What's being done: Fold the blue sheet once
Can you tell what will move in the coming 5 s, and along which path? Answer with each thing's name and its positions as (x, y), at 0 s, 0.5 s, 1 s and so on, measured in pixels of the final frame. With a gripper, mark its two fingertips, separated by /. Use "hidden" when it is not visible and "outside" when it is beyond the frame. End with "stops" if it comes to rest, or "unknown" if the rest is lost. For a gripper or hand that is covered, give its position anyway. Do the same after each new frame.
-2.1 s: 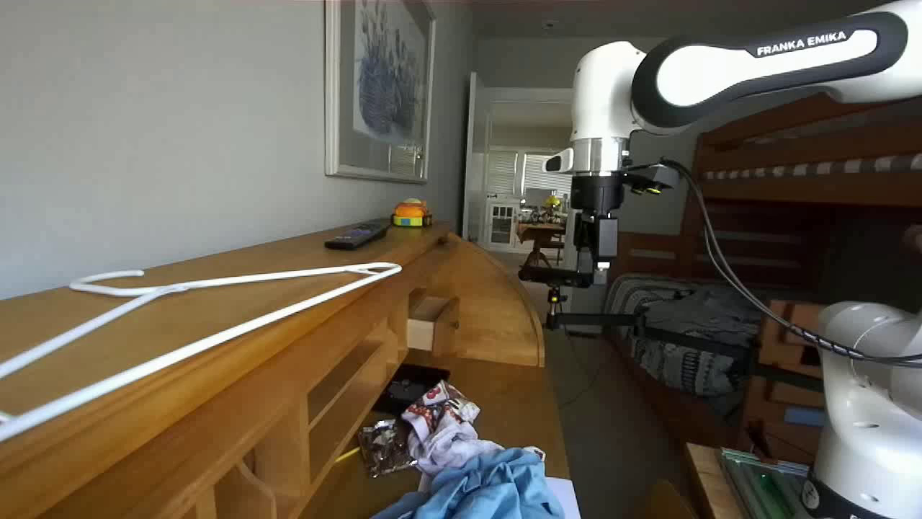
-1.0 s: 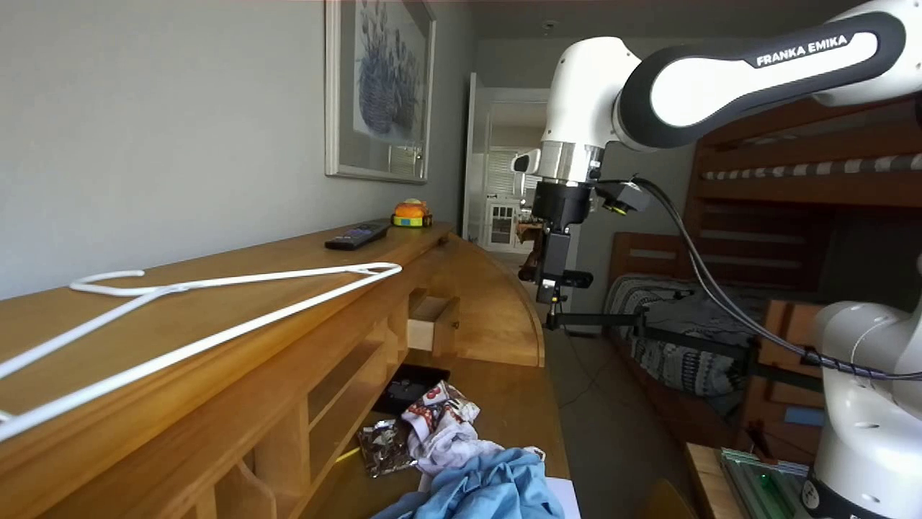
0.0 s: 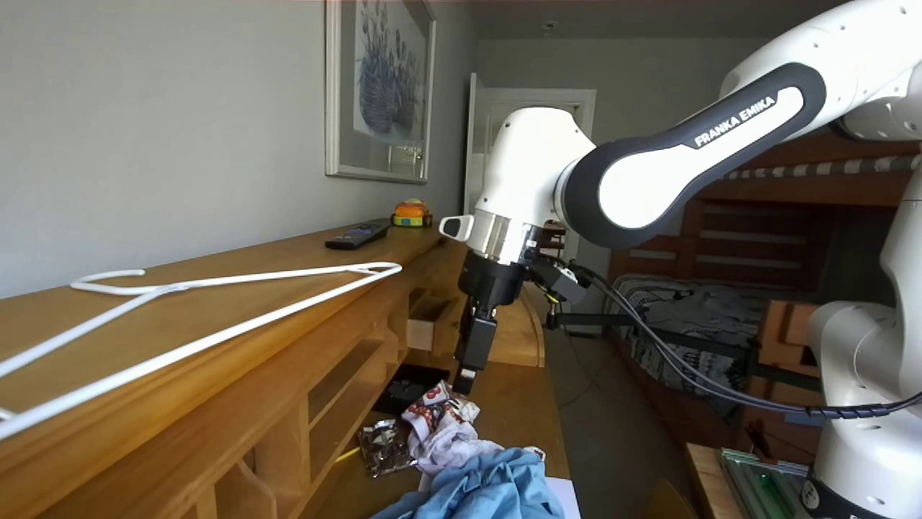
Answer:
gripper: (460, 360)/(460, 390) (446, 385)/(444, 424) (446, 403)/(441, 445) (456, 420)/(453, 467) (459, 466)/outside (444, 465)/outside (419, 483)/outside (400, 497)/outside outside outside (417, 502)/(417, 505)

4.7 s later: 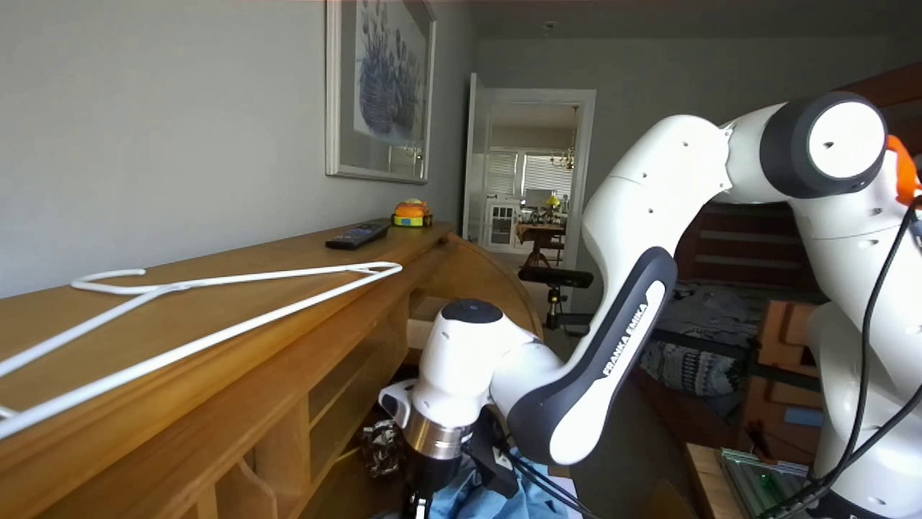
blue sheet: (487, 497) (492, 488) (490, 486) (489, 483) (508, 482) (524, 496) (521, 504) (515, 506) (507, 506) (497, 506) (487, 505)
gripper: outside (442, 477)/(442, 480) (463, 451)/(462, 454) (463, 451)/(462, 453) (525, 449)/(522, 451) (554, 463)/(552, 465) (525, 515)/(522, 517) outside outside (497, 491)/outside (487, 469)/(442, 506)

